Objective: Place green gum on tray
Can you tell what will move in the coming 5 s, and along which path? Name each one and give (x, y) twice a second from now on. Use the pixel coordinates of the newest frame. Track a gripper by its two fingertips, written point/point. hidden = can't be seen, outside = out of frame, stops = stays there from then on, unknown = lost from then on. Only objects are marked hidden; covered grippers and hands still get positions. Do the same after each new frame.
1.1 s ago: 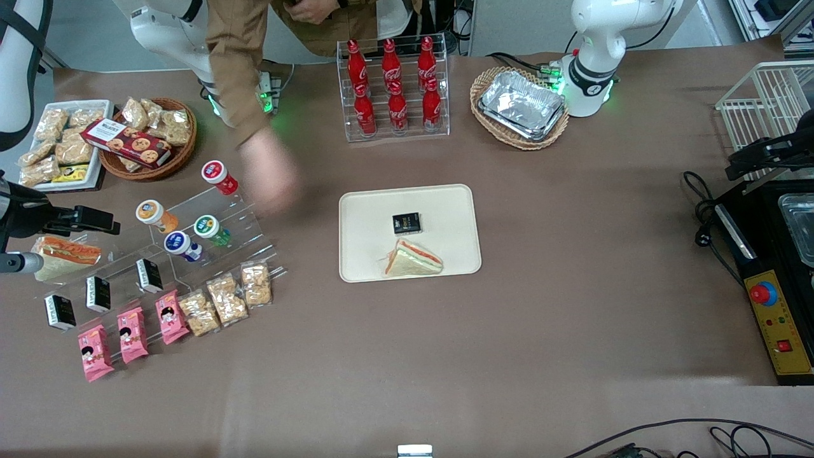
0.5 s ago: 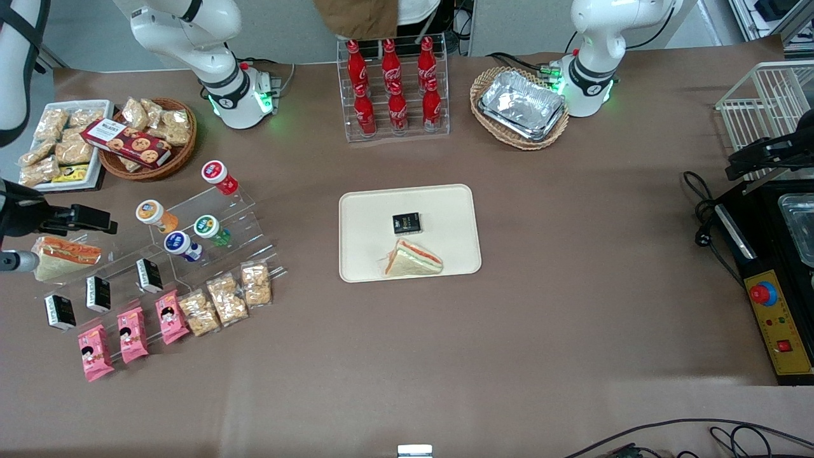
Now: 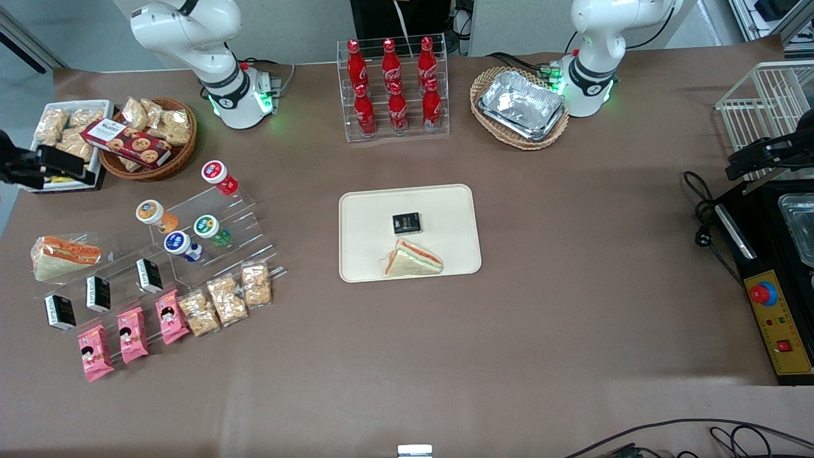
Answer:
green gum bottle: (211, 230) (211, 230) (211, 230) (211, 230) (211, 230) (211, 230) (205, 229) (197, 227) (195, 220) (209, 202) (260, 199)
left gripper: (86, 174)/(84, 163) (153, 204)/(148, 191) (195, 222)/(195, 209) (208, 228)/(209, 214) (218, 230)/(222, 215) (223, 231)/(228, 216) (214, 229)/(218, 214) (202, 226)/(205, 211) (198, 219)/(199, 204) (214, 202)/(215, 188) (266, 200)/(269, 184)

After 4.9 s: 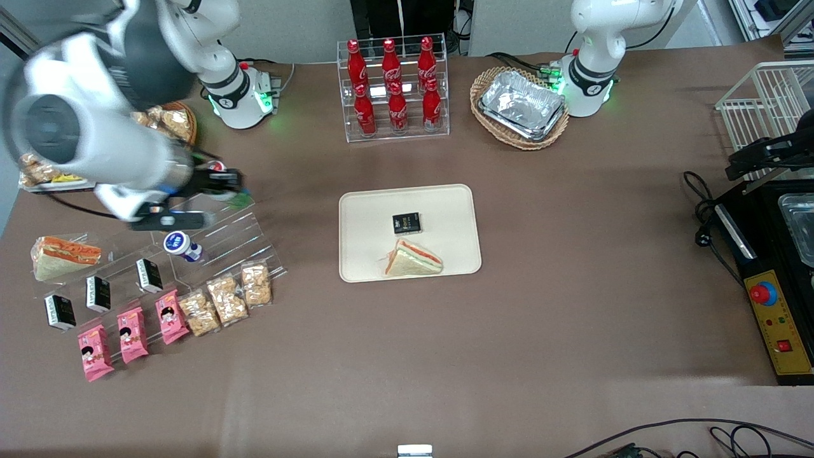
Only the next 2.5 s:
green gum bottle: (233, 193) (314, 211) (343, 218) (352, 219) stops
left gripper: (238, 193)/(240, 178) (321, 213)/(327, 197) (349, 220)/(355, 205) (360, 222)/(366, 207) (331, 226)/(335, 210) (245, 229)/(245, 214)

